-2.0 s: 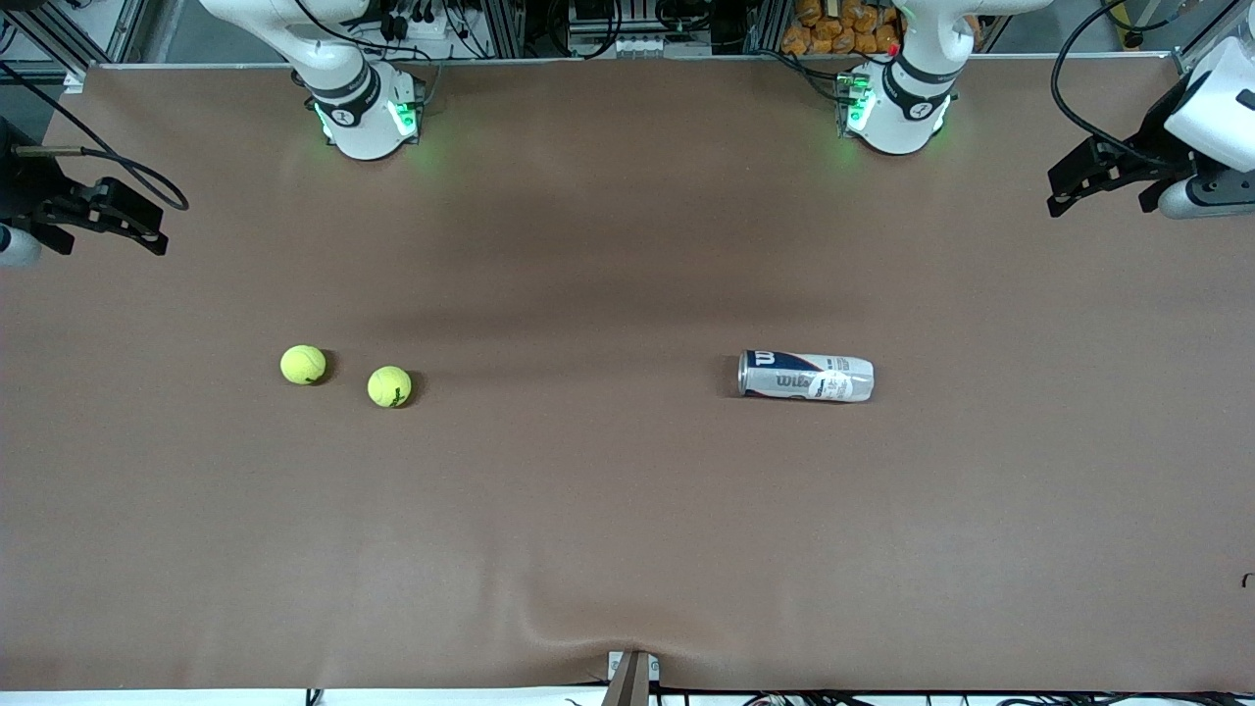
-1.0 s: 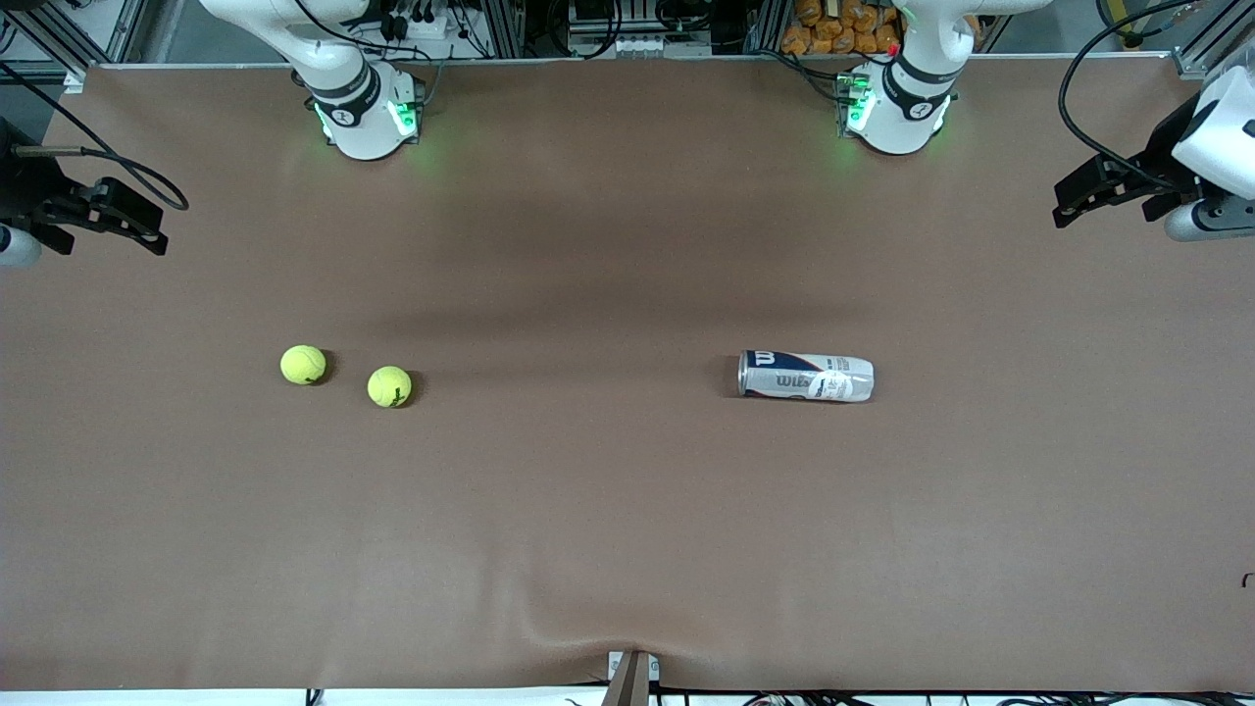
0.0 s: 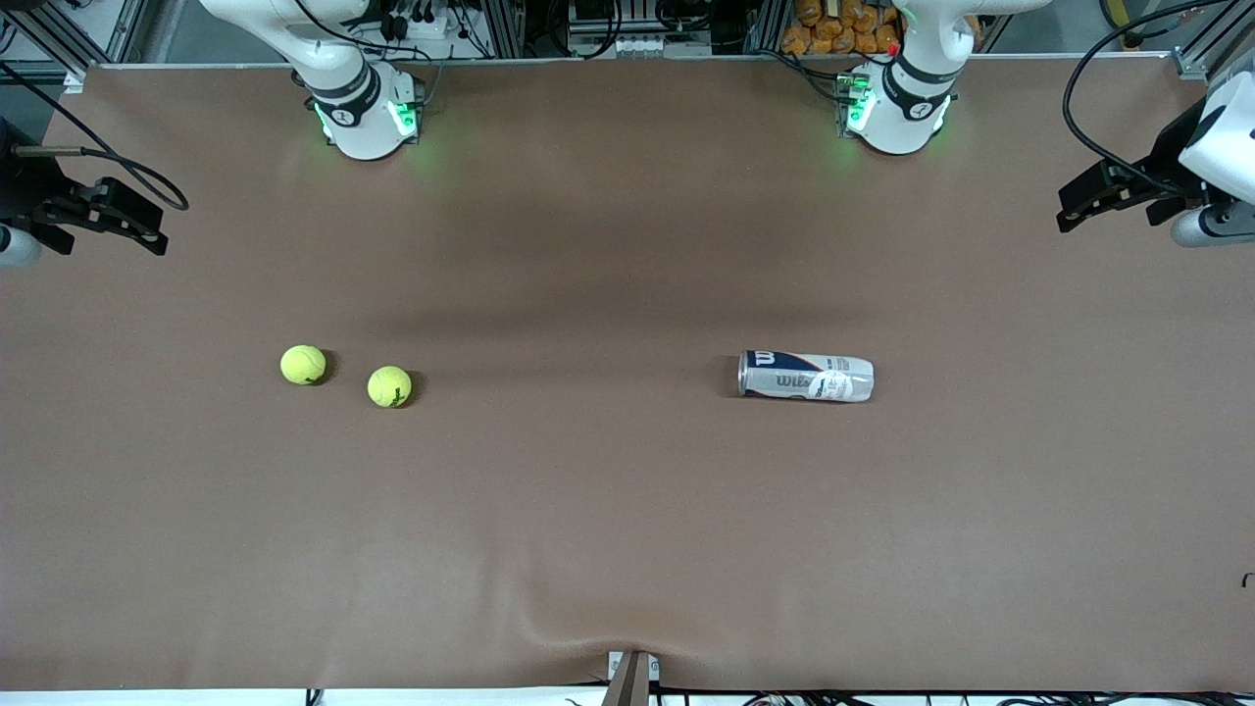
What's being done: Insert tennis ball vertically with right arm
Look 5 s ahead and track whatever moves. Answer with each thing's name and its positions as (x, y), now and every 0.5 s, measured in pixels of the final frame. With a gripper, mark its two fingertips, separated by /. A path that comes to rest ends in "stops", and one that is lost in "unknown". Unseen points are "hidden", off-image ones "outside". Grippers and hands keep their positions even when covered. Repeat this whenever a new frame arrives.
robot's left gripper: (1062, 226)/(1145, 218) (1061, 221)/(1143, 213) (1044, 212)/(1125, 205) (976, 248)/(1054, 249) (951, 281)/(1024, 283) (920, 282)/(993, 288) (855, 290)/(922, 304) (820, 307)/(874, 336) (830, 323)/(864, 367) (841, 340)/(860, 389) (835, 338)/(843, 388)

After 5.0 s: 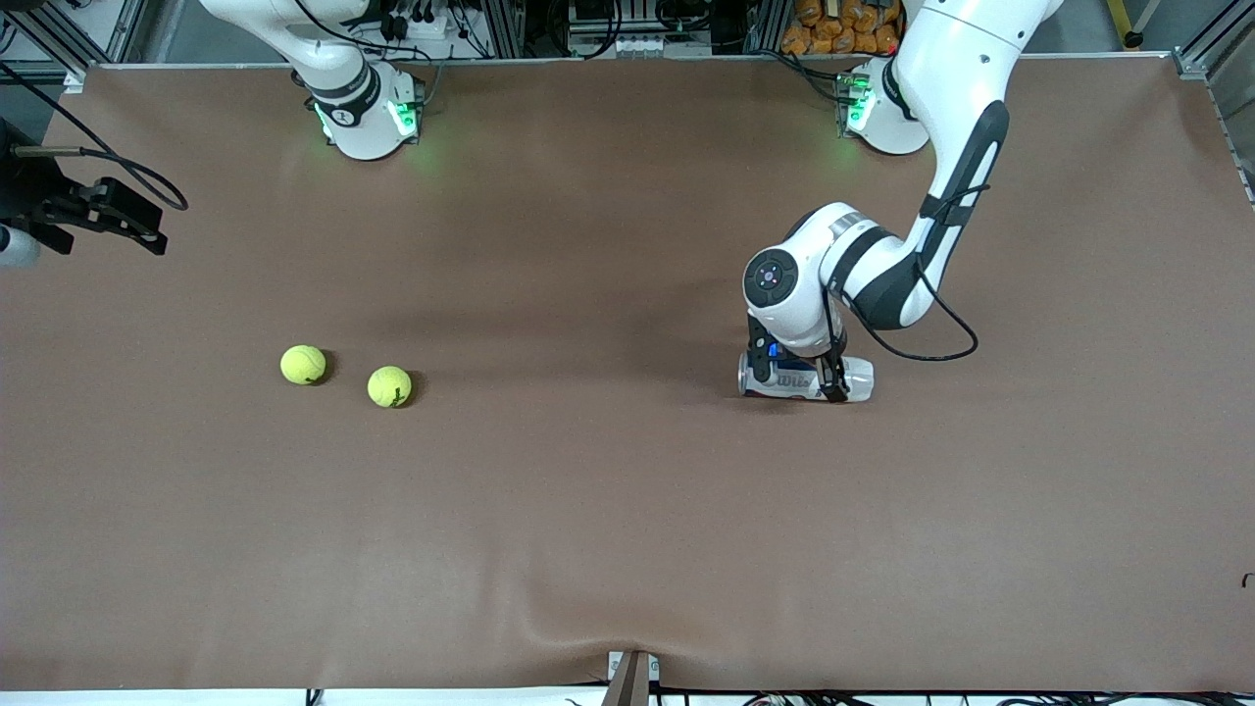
tennis ball can: (806, 377) (805, 375) (805, 374) (804, 373) (804, 371) (773, 377) (728, 386) (683, 396) (627, 408) (590, 406) (578, 389)
robot's left gripper: (835, 338)/(843, 387) (839, 343)/(842, 392) (839, 345)/(842, 393) (835, 347)/(836, 394) (836, 354)/(837, 391) (836, 356)/(837, 391) (805, 369)/(810, 405) (713, 387)/(724, 425) (640, 407)/(663, 443) (591, 409)/(617, 442) (564, 391)/(589, 423)
robot's right gripper: (74, 246)/(161, 247) (74, 246)/(161, 247) (74, 246)/(161, 247) (74, 246)/(161, 247) (74, 246)/(161, 247) (74, 246)/(161, 246) (74, 246)/(161, 246) (74, 246)/(161, 246) (77, 253)/(162, 254) (85, 281)/(170, 282) (192, 365)/(266, 360)

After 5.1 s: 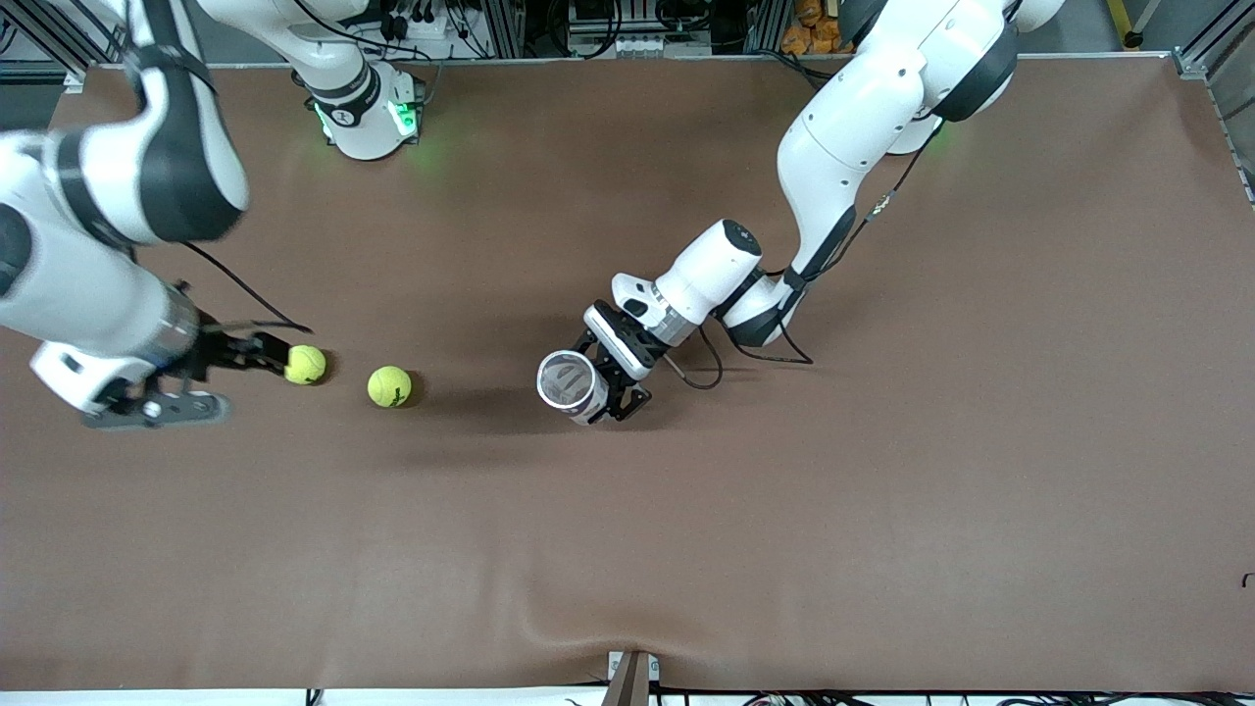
tennis ball can: (577, 386) (574, 381) (571, 376) (569, 372) (569, 369) (570, 362) stops
yellow tennis ball: (388, 386) (388, 386) (388, 386) (389, 386) (390, 386) (389, 386) (429, 369) (482, 346) (534, 324) (557, 333) (571, 348)
robot's left gripper: (563, 390)/(589, 422) (559, 377)/(582, 407) (560, 376)/(583, 406) (560, 372)/(586, 407) (561, 367)/(590, 406) (561, 362)/(591, 401) (565, 354)/(594, 394) stops
robot's right gripper: (210, 376)/(282, 370) (281, 395)/(343, 392) (334, 396)/(389, 394) (353, 390)/(406, 388) (366, 388)/(409, 386) (370, 389)/(405, 388) (383, 357)/(424, 362) (439, 319)/(480, 334) (518, 314)/(556, 333) (541, 326)/(577, 345) (539, 319)/(591, 348)

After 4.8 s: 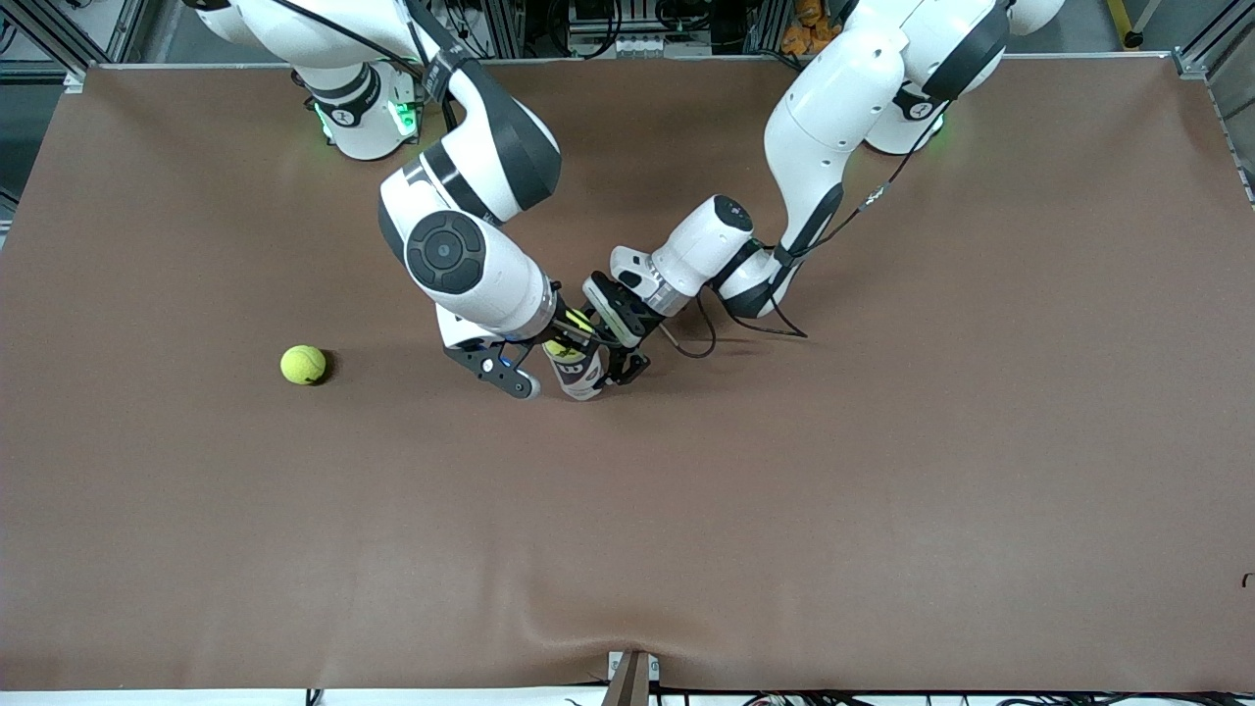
yellow tennis ball: (567, 337) (576, 359) (582, 374) stops
yellow tennis ball: (302, 365) (302, 365) hidden (302, 365) (302, 365) (302, 365) (301, 365) (297, 364) (298, 360) (347, 353) (471, 337)
robot's right gripper: (547, 323)/(585, 344) (537, 311)/(591, 340) (404, 360)/(460, 390) (268, 395)/(325, 411) (238, 387)/(291, 396) (262, 372)/(313, 377) (267, 366)/(316, 371) (279, 366)/(313, 369) (267, 363)/(303, 365) (328, 355)/(367, 365) (448, 331)/(485, 352)

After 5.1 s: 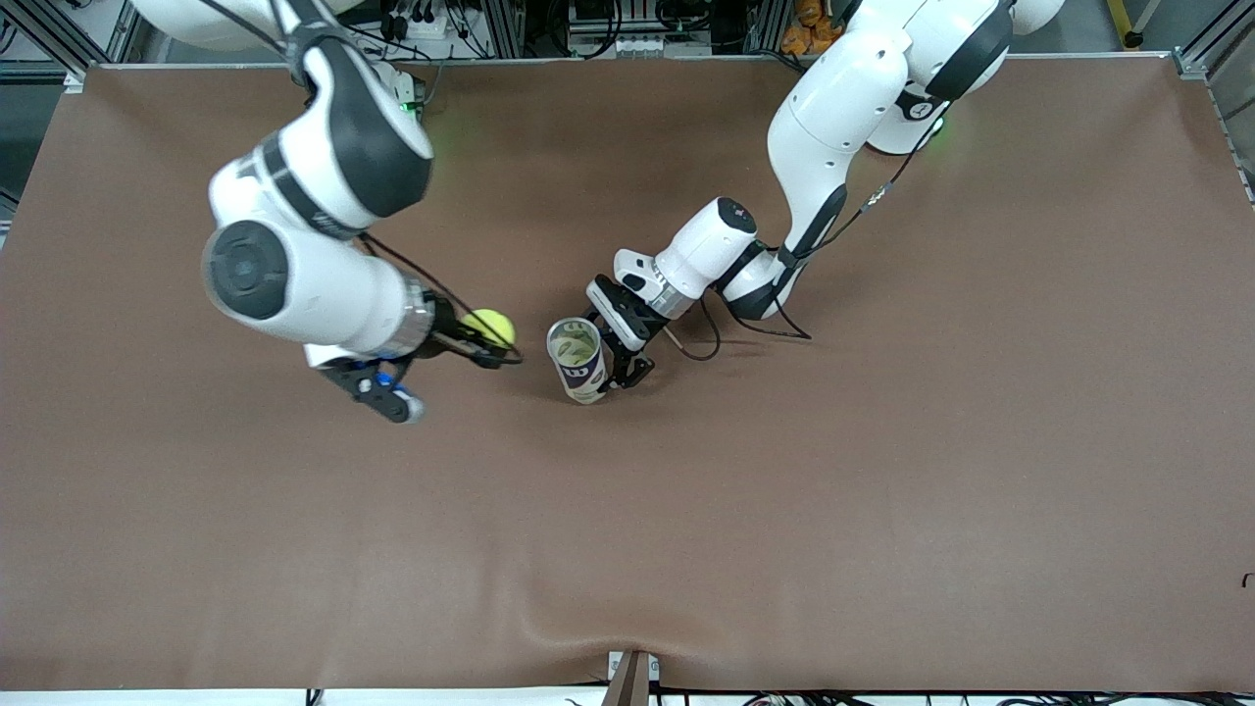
yellow tennis ball: (486, 335) (532, 338) (577, 341) (578, 353) (578, 359) (579, 359) (581, 361) stops
robot's left gripper: (573, 355)/(599, 390) (573, 355)/(598, 390) (573, 355)/(598, 390) (573, 355)/(599, 390) (573, 355)/(599, 390) (573, 353)/(601, 391) (581, 355)/(612, 394) (633, 362)/(669, 399) (686, 366)/(727, 400) (742, 420)/(793, 444) (819, 446)/(879, 460)
robot's right gripper: (464, 330)/(501, 352) (554, 335)/(588, 358) (557, 333)/(591, 356) (554, 333)/(592, 358) (538, 327)/(587, 360) (411, 390)/(468, 416) (268, 380)/(337, 392) (140, 320)/(216, 326) (136, 257)/(214, 259) (94, 245)/(177, 249) (88, 243)/(173, 244)

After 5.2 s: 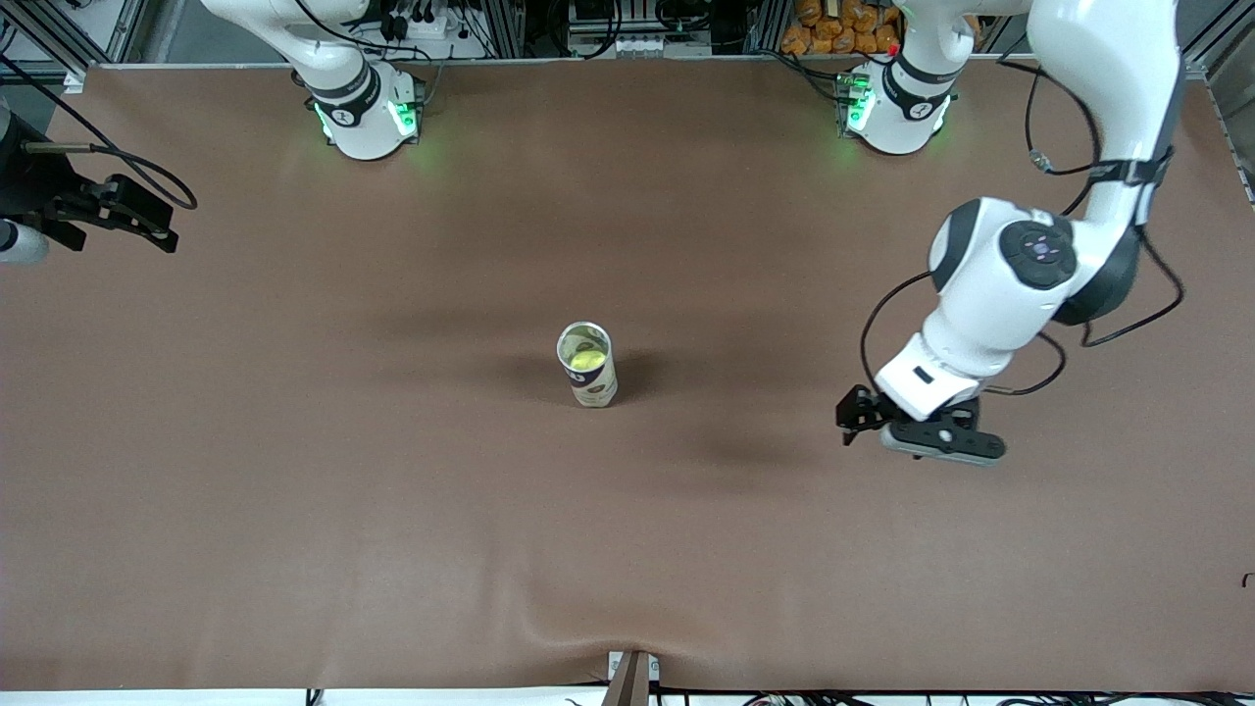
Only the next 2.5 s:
robot's left gripper: (849, 442)/(913, 453) (900, 421)/(971, 428) (998, 378)/(1075, 375) (1117, 266)/(1202, 251) (1178, 232)/outside (1153, 235)/(1241, 222)

